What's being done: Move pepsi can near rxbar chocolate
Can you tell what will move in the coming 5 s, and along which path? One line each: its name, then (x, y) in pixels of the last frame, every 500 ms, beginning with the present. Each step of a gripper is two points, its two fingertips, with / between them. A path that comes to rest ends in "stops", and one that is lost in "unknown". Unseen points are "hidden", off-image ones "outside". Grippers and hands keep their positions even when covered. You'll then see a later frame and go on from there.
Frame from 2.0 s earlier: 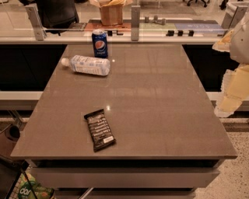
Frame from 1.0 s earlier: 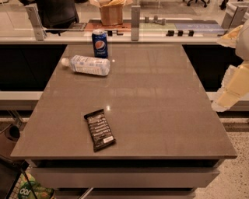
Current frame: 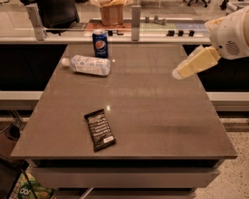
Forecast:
robot gripper: (175, 75)/(205, 25) (164, 68)/(194, 24) (152, 62)/(182, 22) (142, 56)/(171, 21) (133, 51)/(162, 22) (119, 52)/(146, 26) (109, 52)/(134, 29) (101, 52)/(126, 29) (93, 50)/(119, 29) (89, 47)/(115, 27) (87, 46)/(110, 28)

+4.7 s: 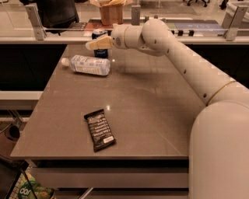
blue pepsi can: (100, 44) (99, 44) (97, 44) (96, 45) (96, 45) (95, 43) (95, 36) (96, 29) (97, 25) (98, 22) (102, 23)
robot gripper: (88, 46)/(114, 26) (87, 46)/(107, 29) (85, 46)/(101, 31) (85, 45)/(96, 35) (85, 45)/(93, 37) (85, 43)/(92, 35) (85, 36)/(93, 28) (85, 29)/(94, 21) (85, 25)/(96, 17) (85, 23)/(98, 14) (88, 23)/(103, 14)

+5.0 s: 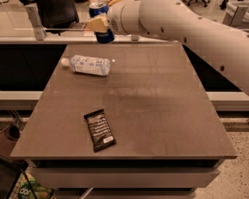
blue pepsi can: (102, 23) (110, 28) (117, 36) (122, 46) (126, 61) (127, 77) (122, 87) (118, 93) (117, 93) stops
robot gripper: (88, 23)/(103, 14) (96, 28)/(113, 19) (102, 35)/(122, 25) (107, 45)/(129, 34) (111, 59)/(134, 50) (112, 74)/(136, 66) (108, 84)/(132, 75) (104, 90)/(127, 81) (103, 90)/(127, 81) (100, 91)/(128, 81) (93, 96)/(135, 80)

